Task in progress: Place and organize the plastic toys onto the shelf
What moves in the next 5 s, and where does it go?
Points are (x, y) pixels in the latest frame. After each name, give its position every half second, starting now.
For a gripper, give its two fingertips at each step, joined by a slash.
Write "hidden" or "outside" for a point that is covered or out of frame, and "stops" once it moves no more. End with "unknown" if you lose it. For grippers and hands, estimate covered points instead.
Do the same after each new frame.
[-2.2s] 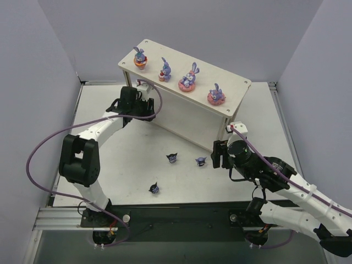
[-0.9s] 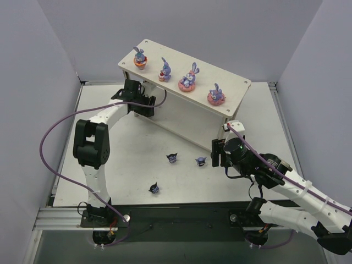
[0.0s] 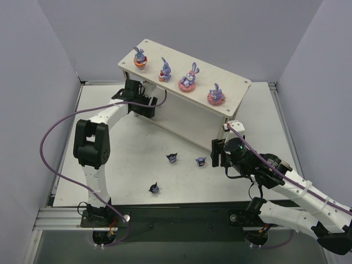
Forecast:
robot's left gripper: (143, 110)/(154, 115) (139, 114)/(153, 119) (127, 125)/(144, 125) (137, 180)/(155, 173) (148, 194)/(165, 183) (149, 193)/(161, 183) (149, 191)/(157, 185) (149, 179)/(158, 176) (152, 148)/(161, 150) (155, 130)/(163, 133) (156, 122)/(164, 126)
robot's right gripper: (212, 155)/(228, 152) (212, 155)/(227, 152) (211, 156)/(226, 153) (208, 158)/(223, 155) (211, 163)/(226, 160) (213, 163)/(228, 161) (215, 164)/(230, 161) (217, 165)/(232, 162) (219, 163)/(234, 161) (219, 159)/(235, 158) (220, 158)/(235, 157)

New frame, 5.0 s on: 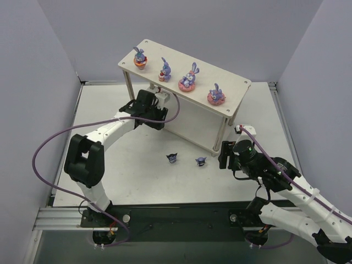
robot's left gripper: (156, 122)/(164, 126) (159, 117)/(166, 121) (158, 115)/(165, 120) (158, 114)/(164, 119) (159, 112)/(165, 117) (159, 110)/(166, 115) (159, 110)/(166, 115) (156, 112)/(167, 120) (154, 110)/(167, 119) (147, 115)/(162, 122) (150, 127)/(150, 127)

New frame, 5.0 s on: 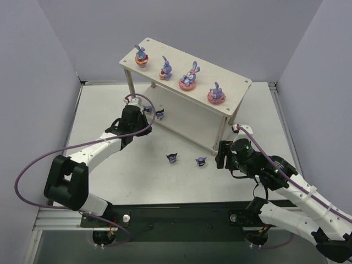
robot's left gripper: (151, 128)/(151, 128) (159, 126)/(159, 126) (159, 123)/(159, 123) (159, 118)/(159, 118) (158, 118)/(158, 118) (157, 117)/(157, 117) (151, 116)/(154, 114) (145, 138)/(161, 131) (163, 165)/(179, 162) (165, 166)/(180, 163) (167, 160)/(177, 158)
robot's right gripper: (216, 158)/(231, 157) (217, 158)/(232, 158) (217, 159)/(232, 158) (217, 159)/(232, 158) (217, 159)/(232, 158) (217, 159)/(232, 158) (217, 159)/(232, 158) (217, 160)/(234, 159) (223, 162)/(240, 163) (227, 164)/(244, 165) (228, 164)/(245, 165)

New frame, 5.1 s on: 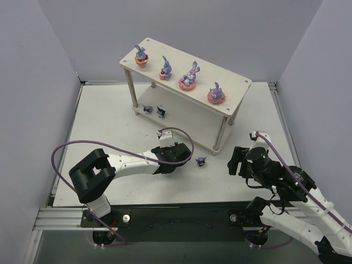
robot's left gripper: (167, 160)/(177, 158) (167, 160)/(175, 158) (166, 159)/(174, 157) (167, 151)/(175, 151) (175, 125)/(183, 127) (175, 128)/(182, 130) (171, 131)/(178, 132) (172, 129)/(179, 131) (172, 128)/(179, 130) (173, 125)/(180, 126) (174, 123)/(181, 124)

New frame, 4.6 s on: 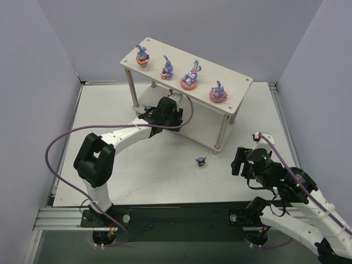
robot's left gripper: (174, 124)/(181, 126) (174, 123)/(181, 124) (175, 124)/(182, 125) (175, 123)/(182, 125) (175, 123)/(182, 124) (173, 122)/(184, 125) (171, 122)/(186, 126) (163, 126)/(179, 129) (159, 137)/(176, 138) (188, 157)/(204, 157) (193, 165)/(206, 164)
robot's right gripper: (232, 164)/(249, 166) (232, 164)/(249, 166) (232, 164)/(249, 166) (232, 164)/(249, 166) (233, 164)/(250, 166) (233, 164)/(250, 166) (233, 164)/(250, 166) (232, 165)/(249, 166) (224, 165)/(240, 164) (233, 162)/(250, 164) (241, 164)/(259, 167)

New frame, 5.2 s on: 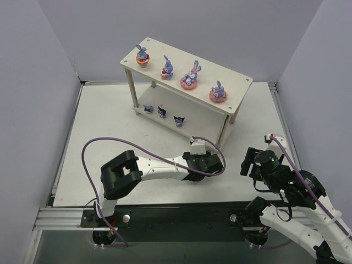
robot's left gripper: (193, 167)/(205, 167) (192, 166)/(206, 165) (195, 164)/(207, 163) (195, 162)/(206, 161) (195, 161)/(204, 160) (195, 160)/(204, 160) (191, 158)/(200, 159) (187, 144)/(196, 146) (195, 135)/(204, 138) (195, 134)/(204, 136) (194, 132)/(202, 134)

